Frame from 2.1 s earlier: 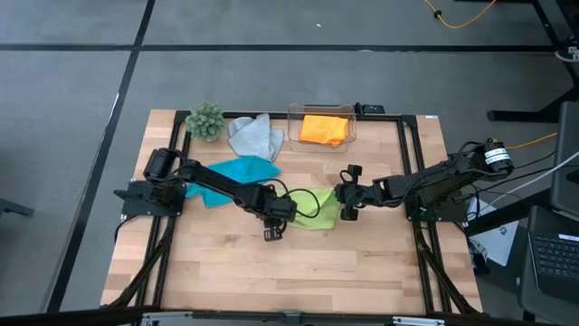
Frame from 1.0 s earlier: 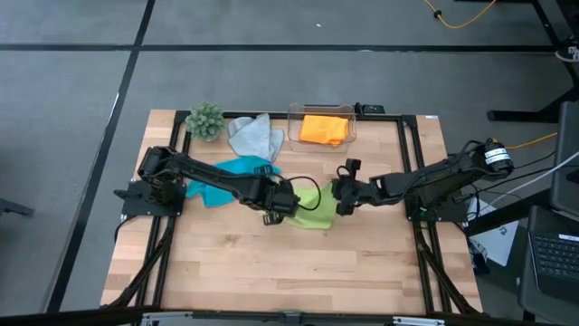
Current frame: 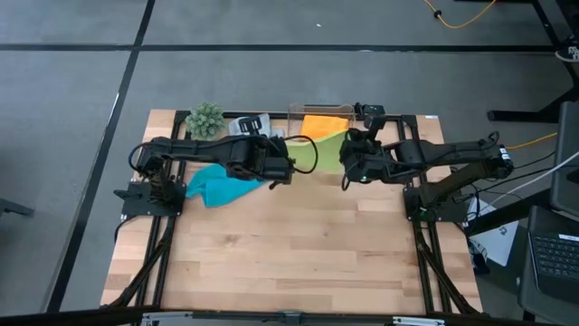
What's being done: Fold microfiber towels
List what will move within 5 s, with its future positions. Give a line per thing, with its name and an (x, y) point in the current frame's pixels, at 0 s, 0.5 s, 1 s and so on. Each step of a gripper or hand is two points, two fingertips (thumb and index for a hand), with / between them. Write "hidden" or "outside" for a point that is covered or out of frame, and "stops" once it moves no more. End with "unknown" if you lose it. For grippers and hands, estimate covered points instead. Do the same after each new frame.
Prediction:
green microfiber towel: (313, 152) (312, 168) (310, 185) (310, 212) (309, 230) (309, 235) (310, 237) (311, 235) (311, 233) (309, 230) (308, 229)
robot's left gripper: (264, 139)/(264, 139) (265, 147)/(265, 147) (266, 186)/(266, 186) (266, 231)/(266, 231) (268, 251)/(268, 251) (269, 264)/(269, 264) (273, 259)/(273, 259) (273, 246)/(273, 246) (275, 232)/(275, 232) (272, 224)/(272, 224) (270, 218)/(270, 218)
robot's right gripper: (351, 130)/(351, 129) (349, 139)/(349, 139) (348, 185)/(348, 185) (352, 214)/(352, 214) (355, 256)/(355, 256) (355, 269)/(354, 269) (351, 262)/(351, 262) (350, 254)/(350, 254) (347, 239)/(347, 239) (344, 223)/(344, 223) (344, 217)/(344, 217)

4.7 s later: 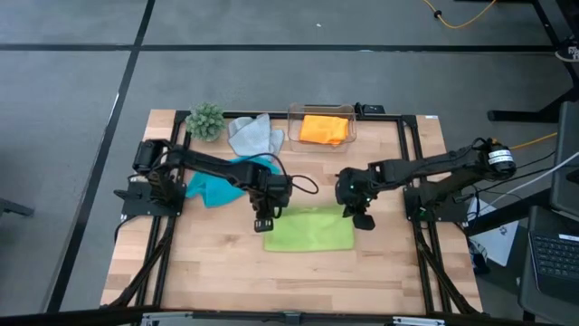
robot's left gripper: (270, 221)/(270, 221) (271, 216)/(271, 216) (270, 214)/(270, 215) (270, 211)/(271, 216) (270, 215)/(271, 220) (269, 208)/(270, 213) (270, 211)/(270, 216) (271, 212)/(271, 216) (271, 214)/(271, 214) (272, 205)/(272, 205) (275, 194)/(275, 194)
robot's right gripper: (344, 218)/(344, 217) (343, 216)/(342, 215) (342, 214)/(342, 213) (342, 214)/(341, 210) (342, 215)/(341, 209) (341, 211)/(341, 205) (341, 207)/(340, 202) stops

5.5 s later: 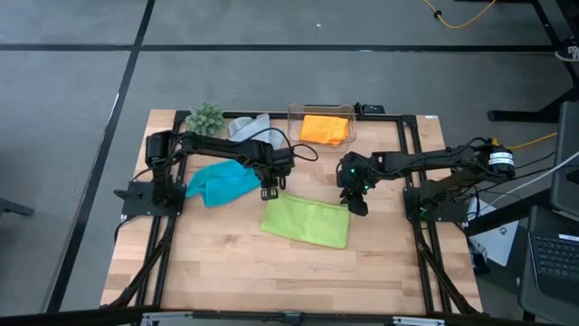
green microfiber towel: (306, 220) (306, 220) (305, 217) (305, 213) (303, 211) (296, 215) (291, 233) stops
robot's left gripper: (272, 178)/(273, 184) (274, 198)/(275, 203) (275, 220)/(275, 226) (269, 204)/(269, 210) (286, 208)/(287, 214) (277, 242)/(278, 249) (269, 258)/(271, 265) (284, 273)/(285, 280) (288, 274)/(289, 281) (299, 275)/(299, 285) (297, 276)/(297, 288)
robot's right gripper: (341, 204)/(340, 198) (340, 204)/(340, 198) (340, 206)/(339, 200) (339, 206)/(338, 200) (333, 210)/(332, 203) (325, 226)/(325, 220) (311, 260)/(310, 253) (320, 267)/(316, 260) (324, 272)/(319, 265) stops

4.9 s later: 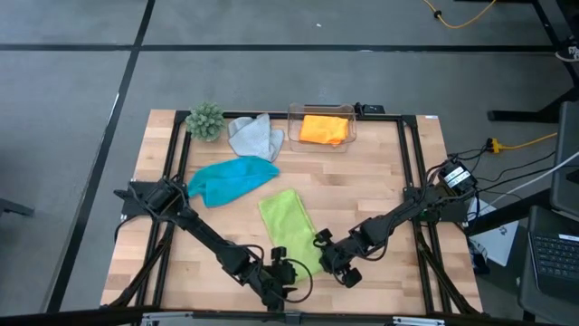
robot's left gripper: (297, 276)/(297, 288) (297, 274)/(296, 286) (296, 271)/(295, 283) (294, 270)/(294, 282) (289, 267)/(289, 278) (290, 267)/(290, 278) (288, 267)/(288, 278) (289, 270)/(289, 274) (292, 276)/(292, 276) (294, 282)/(294, 282) (285, 269)/(285, 269)
robot's right gripper: (325, 271)/(320, 263) (326, 274)/(317, 261) (327, 272)/(318, 260) (327, 272)/(319, 259) (326, 272)/(318, 260) (325, 273)/(317, 260) (325, 271)/(317, 258) (320, 263)/(319, 261) (318, 265)/(318, 264) (312, 260)/(312, 260) (303, 245)/(302, 244)

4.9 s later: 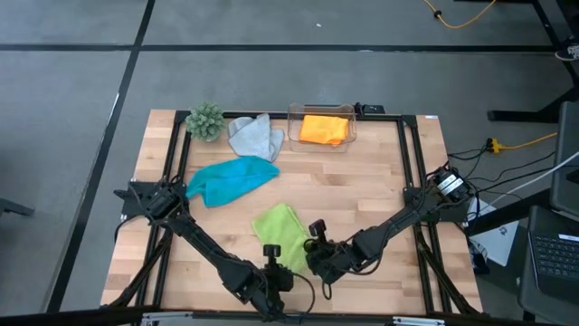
green microfiber towel: (283, 239) (281, 235) (278, 231) (276, 227) (275, 226) (275, 225) (274, 225) (274, 225) (274, 225) (274, 224) (272, 209)
robot's left gripper: (288, 272)/(288, 272) (274, 255)/(274, 255) (267, 243)/(267, 243) (264, 237)/(264, 237) (262, 231)/(262, 233) (256, 226)/(256, 230) (246, 221)/(247, 225) (238, 239)/(240, 243) (230, 253)/(233, 257) stops
robot's right gripper: (305, 248)/(305, 247) (294, 230)/(294, 230) (287, 222)/(287, 221) (284, 217)/(284, 216) (284, 216)/(283, 214) (284, 214)/(283, 206) (290, 210)/(290, 202) (299, 254)/(296, 245) (288, 254)/(283, 243) (282, 249)/(276, 232) (280, 223)/(279, 213)

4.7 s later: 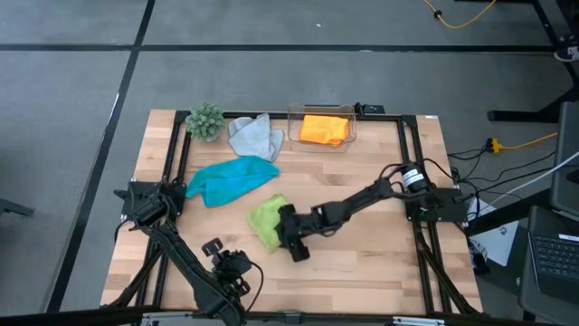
green microfiber towel: (273, 223) (271, 200) (288, 167) (305, 134) (317, 115) (320, 116) (319, 113) (320, 120) (321, 130) (323, 140) (324, 141)
human hand: outside outside outside outside outside (370, 319)/(368, 304) (370, 313)/(366, 298) (366, 317)/(360, 302) (360, 321)/(358, 309) (355, 324)/(356, 317) (346, 324)/(347, 319)
robot's right gripper: (283, 240)/(279, 224) (279, 213)/(279, 211) (291, 178)/(291, 177) (321, 110)/(321, 109) (321, 115)/(321, 114) (324, 113)/(324, 113) (323, 105)/(323, 104) (322, 112)/(322, 111) (316, 132)/(317, 125) (318, 145)/(318, 133) (313, 147)/(314, 136)

